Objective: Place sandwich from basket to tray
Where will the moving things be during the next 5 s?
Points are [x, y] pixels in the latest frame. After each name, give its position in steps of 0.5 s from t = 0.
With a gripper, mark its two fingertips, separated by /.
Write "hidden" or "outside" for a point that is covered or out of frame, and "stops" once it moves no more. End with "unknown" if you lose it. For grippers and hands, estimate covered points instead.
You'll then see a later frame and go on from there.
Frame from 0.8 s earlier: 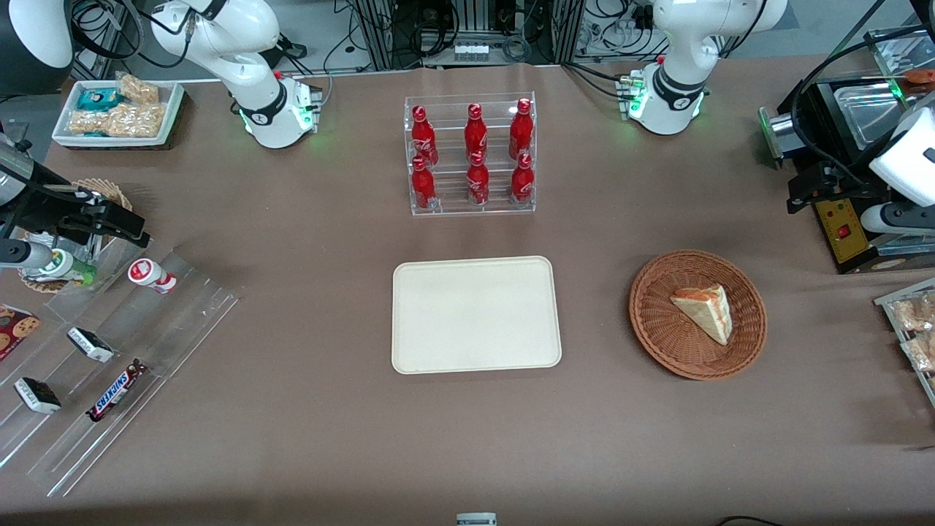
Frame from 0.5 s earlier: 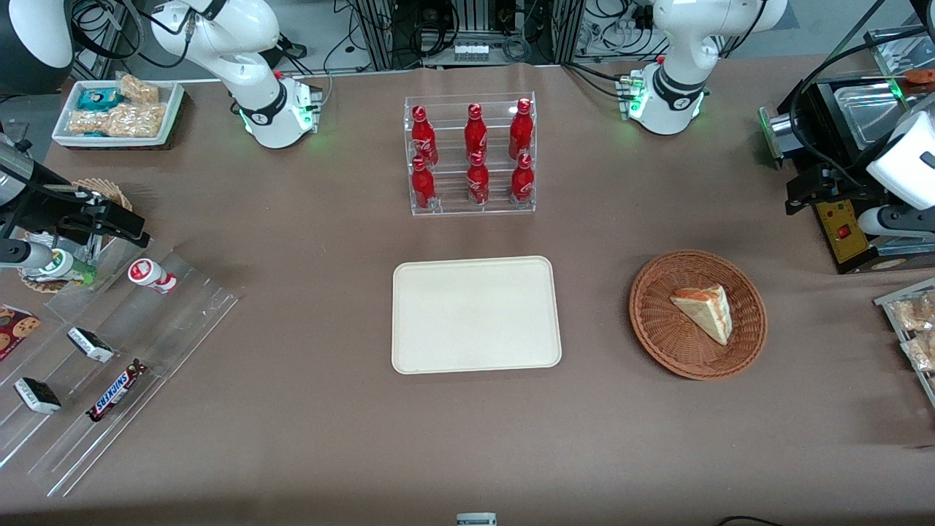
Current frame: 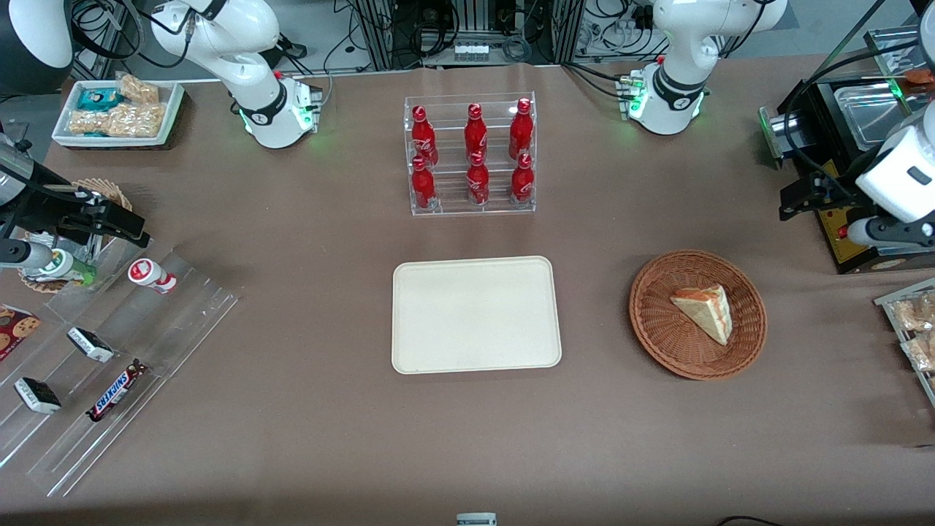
triangular sandwich: [706, 311] [706, 311] [706, 311] [706, 311] [705, 313] [700, 316] [639, 321] [550, 327] [488, 325] [473, 325] [470, 326]
gripper: [784, 215]/[845, 218] [748, 261]/[802, 264] [720, 289]/[766, 287] [710, 309]/[738, 283] [704, 318]/[720, 287] [710, 313]/[715, 303] [645, 316]/[651, 309] [546, 311]/[552, 309] [482, 302]/[488, 301] [471, 308]/[478, 307] [459, 304]/[489, 297]

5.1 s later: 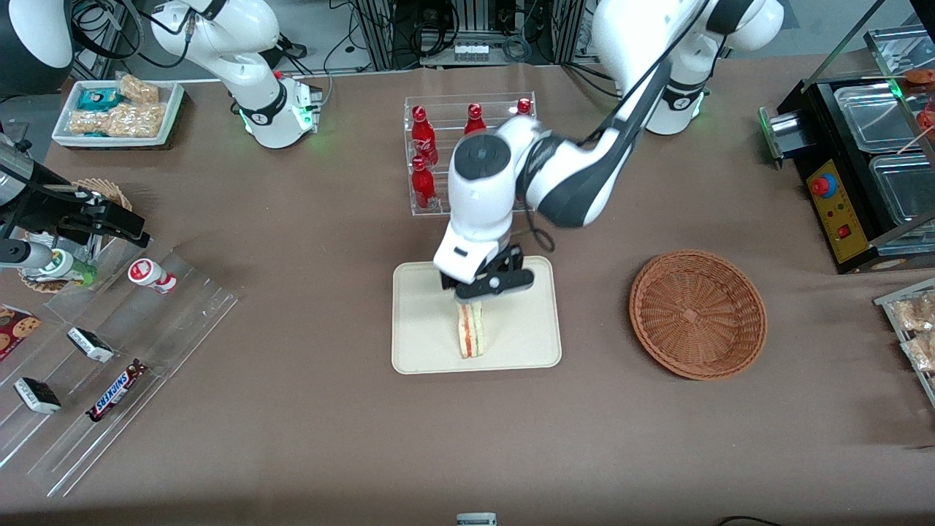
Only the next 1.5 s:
gripper: [462, 292]/[502, 282] [566, 295]/[613, 275] [665, 287]/[716, 272] [746, 242]/[803, 237]

